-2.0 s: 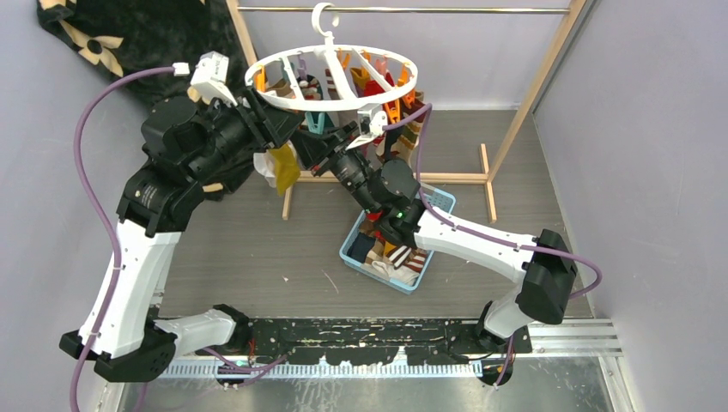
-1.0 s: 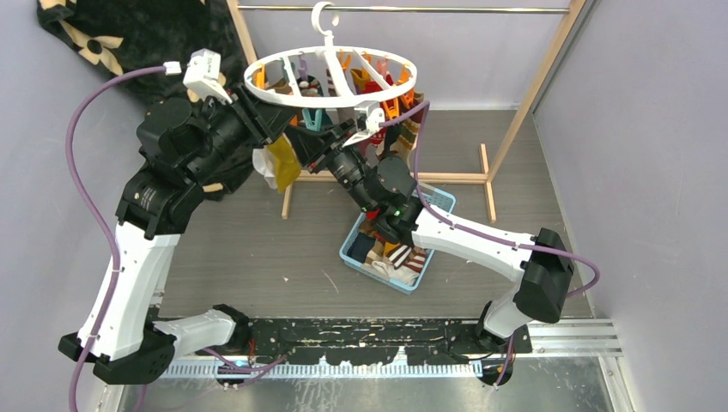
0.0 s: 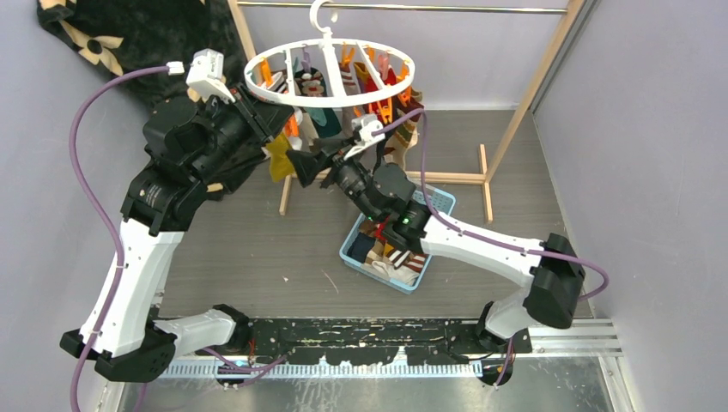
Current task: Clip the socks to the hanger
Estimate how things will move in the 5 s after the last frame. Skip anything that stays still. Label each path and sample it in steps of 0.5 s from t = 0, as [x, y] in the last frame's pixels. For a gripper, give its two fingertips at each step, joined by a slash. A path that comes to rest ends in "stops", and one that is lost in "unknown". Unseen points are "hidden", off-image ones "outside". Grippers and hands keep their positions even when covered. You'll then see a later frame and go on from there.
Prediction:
mustard sock with striped cuff: [394, 246] [394, 246] [390, 242] [387, 238] [384, 235] [381, 235] [381, 237] [380, 239] [387, 237] [396, 234] [398, 233]
robot's right gripper: [288, 150]/[313, 140] [357, 191]/[379, 186] [387, 241]/[406, 239] [387, 253]/[400, 251] [384, 234]/[384, 234] [370, 237]/[371, 237] [359, 257]/[364, 257] [357, 251]/[366, 252] [351, 260]/[372, 256] [357, 258]/[373, 248] [360, 253]/[361, 252]

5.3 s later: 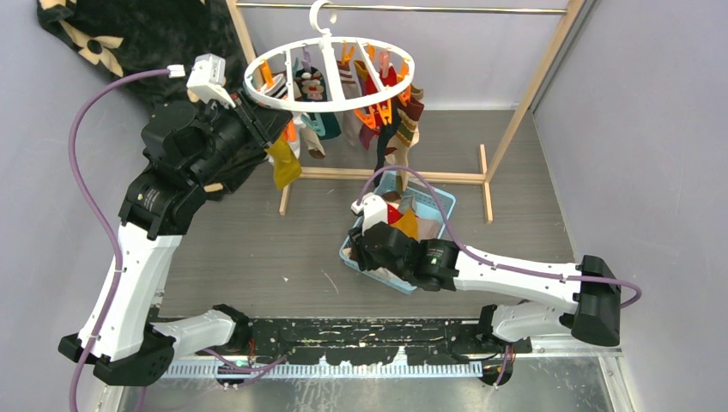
mustard sock with striped cuff: [399, 233] [394, 235] [394, 234] [399, 242] [405, 251] [397, 257] [385, 260] [379, 253] [373, 250] stops
robot's right gripper: [353, 250]/[365, 243] [348, 260]/[360, 251] [359, 247]/[359, 247] [380, 214]/[380, 214] [398, 225]/[398, 225] [381, 244]/[381, 244] [350, 242]/[351, 242] [323, 237]/[336, 231] [330, 246]/[344, 229] [339, 275]/[334, 250] [332, 251]/[331, 248]

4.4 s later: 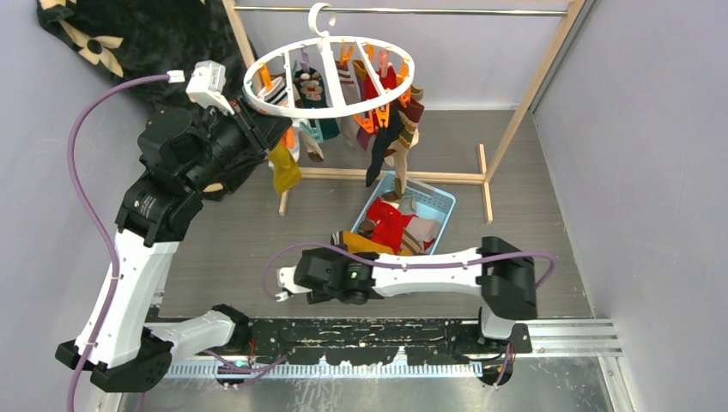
mustard sock with striped cuff: [371, 248] [371, 248] [371, 249] [371, 253] [374, 257] [379, 261] [377, 257] [375, 252] [374, 246] [373, 239] [377, 240]
robot's right gripper: [336, 276]/[334, 250] [333, 254]/[331, 248] [323, 237]/[323, 237] [330, 254]/[336, 231] [335, 253]/[341, 238] [352, 246]/[355, 243] [352, 248]/[366, 230] [337, 267]/[345, 239] [341, 257]/[340, 241] [334, 240]/[334, 239] [335, 218]/[335, 218]

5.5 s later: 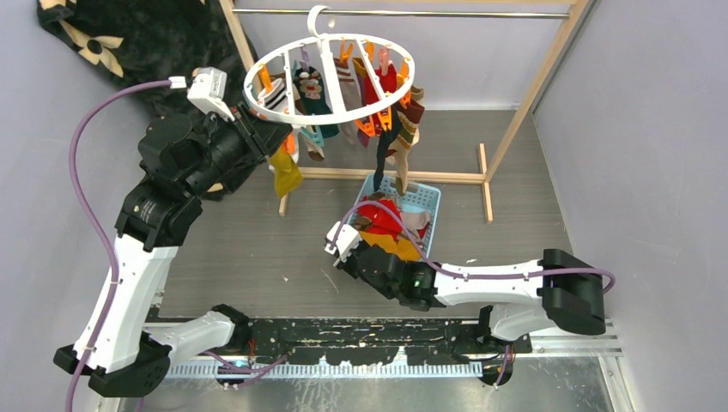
mustard sock with striped cuff: [382, 246] [383, 251] [382, 252] [370, 246] [332, 227] [318, 215] [316, 214] [317, 214] [317, 212] [310, 212] [312, 209]
robot's right gripper: [338, 244]/[338, 244] [338, 257]/[341, 254] [334, 251]/[339, 245] [331, 238]/[331, 238] [315, 188]/[315, 188] [304, 171]/[304, 171] [302, 167]/[302, 167] [304, 167]/[304, 167] [301, 168]/[301, 168] [300, 166]/[300, 166] [293, 161]/[293, 161]

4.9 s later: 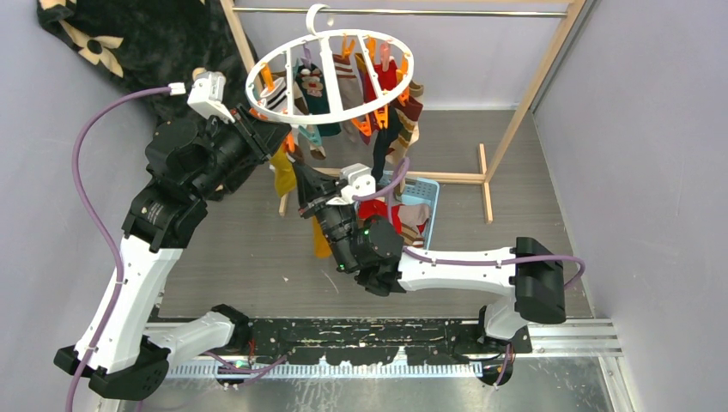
mustard sock with striped cuff: [315, 211] [305, 205] [312, 196] [308, 176] [311, 167] [314, 163] [314, 170] [316, 169] [313, 170] [302, 165] [300, 157]
robot's left gripper: [282, 125]/[288, 125] [272, 130]/[293, 128] [268, 132]/[289, 129] [269, 133]/[288, 131] [271, 133]/[286, 132] [271, 135]/[284, 134] [272, 136]/[284, 135] [270, 138]/[282, 138] [272, 139]/[284, 139] [286, 125]/[304, 125] [294, 122]/[310, 121]
robot's right gripper: [295, 162]/[295, 162] [292, 159]/[292, 159] [277, 176]/[304, 164] [333, 182]/[353, 165] [334, 167]/[351, 156] [324, 145]/[341, 135] [321, 137]/[330, 131] [324, 133]/[328, 131] [315, 138]/[318, 136] [293, 132]/[299, 129] [293, 134]/[298, 131]

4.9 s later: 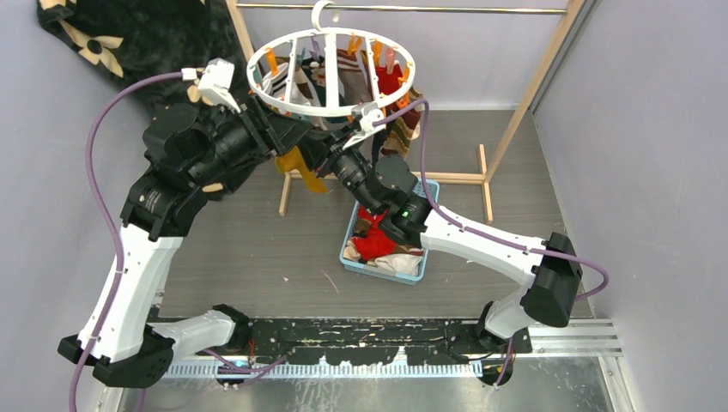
red sock: [378, 229] [378, 229] [378, 229] [378, 229] [378, 229] [378, 229] [378, 229] [376, 233] [373, 240] [371, 247] [368, 254]
robot's right gripper: [293, 134]/[298, 131] [293, 134]/[298, 132] [291, 135]/[297, 133] [290, 134]/[295, 132] [299, 157]/[331, 144] [364, 208]/[392, 203] [391, 234]/[413, 233] [386, 221]/[394, 221] [385, 204]/[386, 204] [374, 228]/[375, 228] [357, 262]/[361, 261]

